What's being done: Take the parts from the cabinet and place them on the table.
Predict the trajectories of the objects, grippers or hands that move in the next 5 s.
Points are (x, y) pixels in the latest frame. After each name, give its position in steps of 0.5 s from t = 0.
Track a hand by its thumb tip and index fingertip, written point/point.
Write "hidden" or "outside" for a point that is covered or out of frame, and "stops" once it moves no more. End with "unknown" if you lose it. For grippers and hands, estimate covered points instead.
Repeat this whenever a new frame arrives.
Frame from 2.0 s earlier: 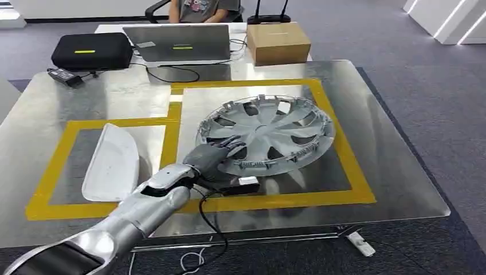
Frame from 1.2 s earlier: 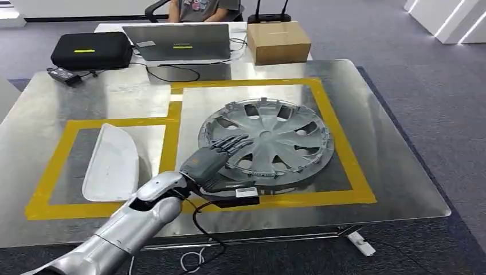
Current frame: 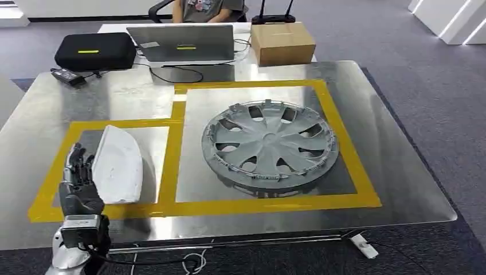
gray wheel hubcap: (270, 144) (263, 134) (260, 120) (261, 103) (269, 87) (267, 74) (273, 64) (271, 52) (268, 42) (266, 33) (292, 29)
five-fingered robot hand: (102, 204)/(93, 157) (88, 208)/(70, 161) (47, 212)/(30, 178) outside outside outside outside outside outside outside outside

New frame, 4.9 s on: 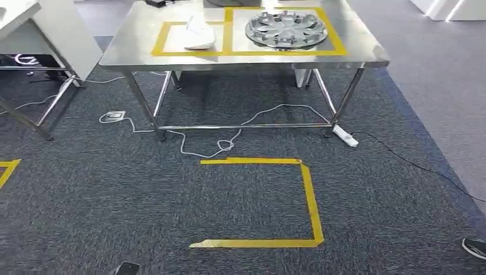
gray wheel hubcap: (286, 30) (316, 26) (383, 31) (453, 46) (483, 53) hidden hidden hidden hidden hidden hidden

